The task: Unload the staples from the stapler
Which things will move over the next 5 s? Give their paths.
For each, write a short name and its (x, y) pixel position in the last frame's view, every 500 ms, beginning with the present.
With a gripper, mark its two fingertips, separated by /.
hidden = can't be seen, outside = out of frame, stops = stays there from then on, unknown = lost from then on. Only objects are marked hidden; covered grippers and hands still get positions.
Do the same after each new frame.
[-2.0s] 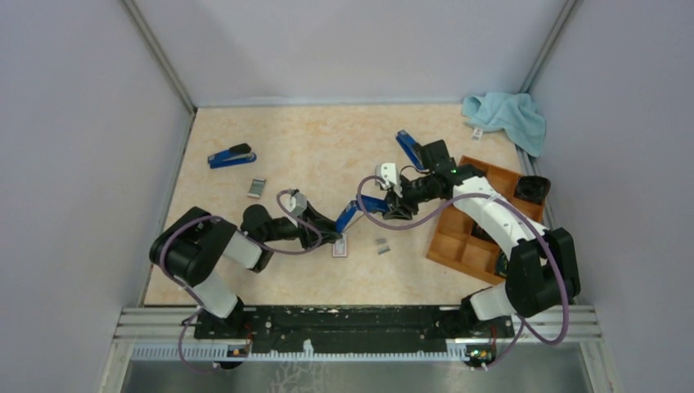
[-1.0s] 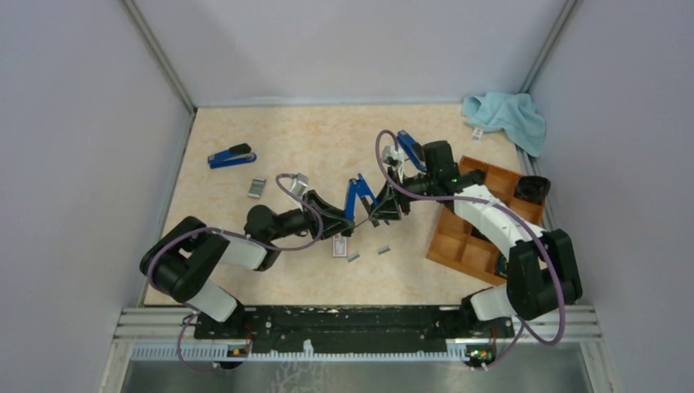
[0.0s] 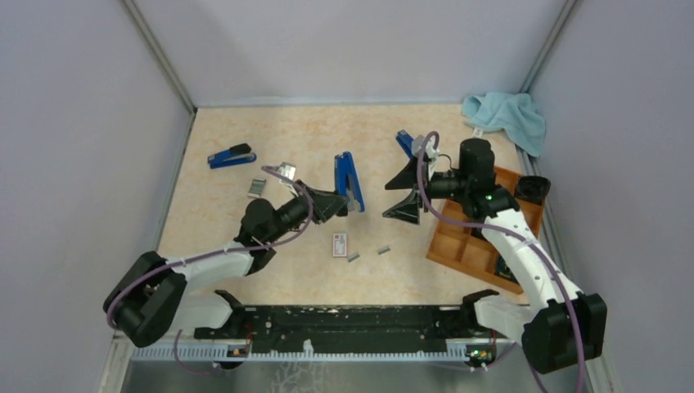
blue and black stapler: (347, 182) (330, 140) (317, 145) stops
blue and black stapler: (232, 156) (232, 156) (232, 156) (232, 156) (232, 156) (232, 156) (232, 156) (231, 161) (237, 157) (255, 151) (286, 163)
robot's left gripper: (344, 193)/(348, 195) (323, 145)/(330, 144) (309, 145)/(317, 145) (303, 140)/(320, 140) (254, 121)/(273, 113) (235, 151)/(245, 128) (240, 168)/(246, 146) (243, 165)/(245, 156) (238, 159)/(241, 150) (244, 150)/(248, 143) (273, 168)/(278, 162)

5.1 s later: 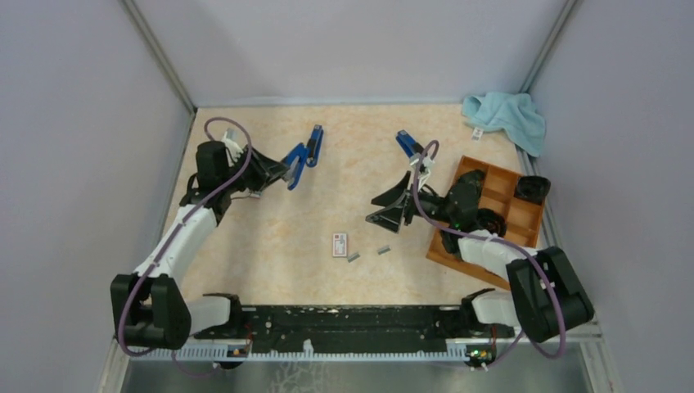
blue and black stapler: (294, 166) (321, 160) (348, 155) (371, 150) (376, 148) (376, 149) (377, 155) (378, 155) (376, 163) (370, 181) (364, 199)
robot's left gripper: (284, 172)/(289, 167) (325, 176)/(329, 170) (347, 164)/(350, 158) (358, 162)/(360, 157) (363, 162)/(365, 157) (363, 164)/(365, 160) (365, 171)/(366, 167) (364, 169)/(366, 166) (359, 180)/(366, 183) (325, 200)/(335, 226) (345, 212)/(353, 236)
robot's right gripper: (366, 216)/(371, 200) (362, 204)/(366, 193) (364, 191)/(367, 185) (364, 176)/(366, 172) (372, 166)/(371, 164) (370, 168)/(370, 168) (371, 170)/(370, 168) (371, 169)/(370, 169) (369, 179)/(370, 177) (369, 201)/(369, 195) (367, 218)/(368, 209)

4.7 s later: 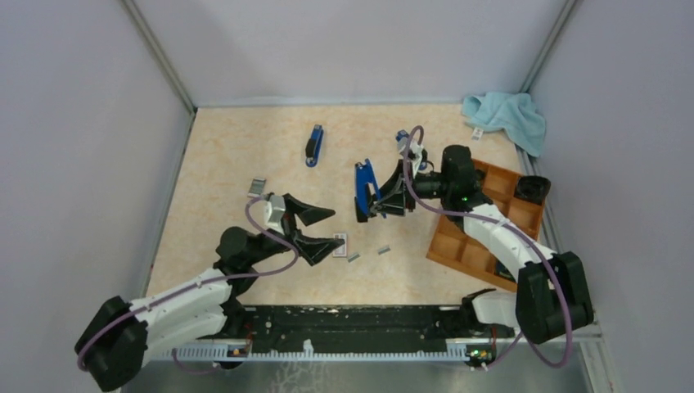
blue and black stapler: (367, 190) (362, 207) (361, 207) (362, 206) (364, 205) (369, 201) (371, 199) (363, 197) (344, 193) (317, 185) (289, 178)
grey staple strip: hidden hidden hidden hidden hidden hidden (391, 219) (381, 240) (376, 250) stops
robot's left gripper: (335, 212)/(343, 238) (354, 209)/(359, 229) (366, 225)/(367, 231) (368, 224)/(369, 231) (360, 224)/(361, 230) (357, 216)/(359, 222) (353, 213)/(355, 220) (355, 214)/(356, 220) (361, 220)/(363, 224) (347, 215)/(350, 217) (289, 194)/(295, 192)
robot's right gripper: (369, 207)/(369, 199) (369, 223)/(369, 214) (369, 223)/(369, 214) (369, 224)/(369, 215) (372, 220)/(373, 209) (397, 208)/(398, 197) (401, 204)/(402, 193) (388, 208)/(389, 197) (366, 220)/(367, 212) (378, 224)/(377, 197) (379, 220)/(382, 192)

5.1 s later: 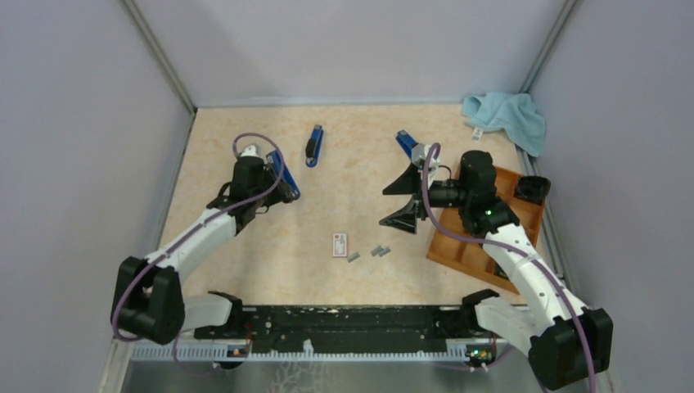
blue and black stapler: (282, 176) (280, 159) (275, 152) stops
robot's left gripper: (283, 191)/(290, 188) (278, 159)/(284, 156) (272, 157)/(278, 152) (271, 157)/(280, 148) (298, 187)/(306, 190) (297, 210)/(308, 212) (254, 173)/(274, 162) (240, 180)/(255, 167) (243, 182)/(257, 171) (244, 186)/(256, 177) (248, 184)/(257, 178)

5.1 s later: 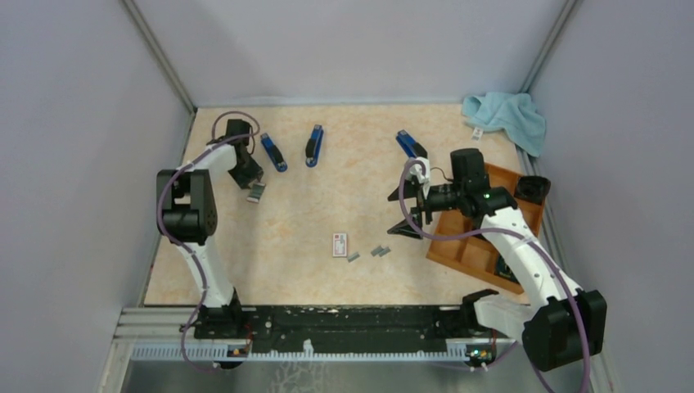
small tray of staples: (256, 192) (271, 212) (287, 223) (287, 224) (287, 224) (289, 224) (293, 225) (294, 225) (296, 225) stops
robot's left gripper: (250, 187)/(258, 181) (268, 205)/(276, 200) (302, 215)/(310, 213) (258, 220)/(281, 213) (268, 224)/(279, 217) (274, 222)/(282, 218) (281, 221)/(288, 217) (272, 213)/(281, 209) (276, 218)/(285, 213) (283, 219)/(291, 215) (288, 224)/(296, 220)

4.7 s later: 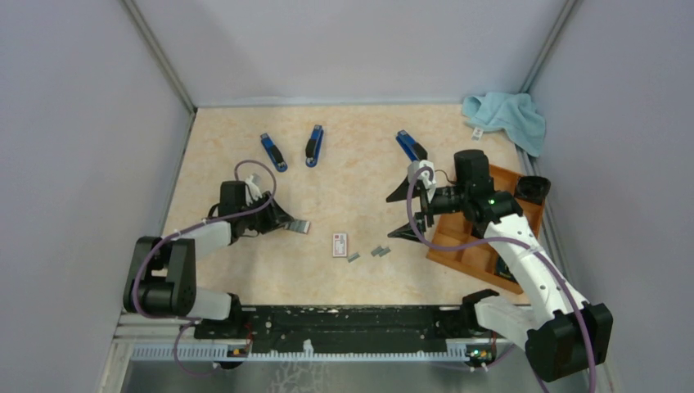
small tray of staples: (298, 226) (307, 226) (314, 227) (314, 227) (315, 227) (317, 225) (328, 223) (338, 220) (345, 218) stops
robot's left gripper: (285, 223)/(293, 219) (295, 226)/(303, 223) (307, 230)/(315, 226) (306, 227)/(315, 224) (300, 228)/(309, 224) (306, 231)/(314, 227) (318, 223)/(323, 221) (330, 224)/(335, 221) (325, 210)/(336, 209) (320, 211)/(333, 221) (340, 233)/(356, 244)
robot's right gripper: (387, 234)/(386, 201) (387, 234)/(385, 201) (387, 234)/(386, 201) (387, 234)/(385, 201) (387, 235)/(385, 201) (387, 235)/(385, 201) (387, 235)/(385, 201) (387, 235)/(385, 201) (387, 236)/(384, 200) (393, 247)/(386, 211) (394, 228)/(396, 200)

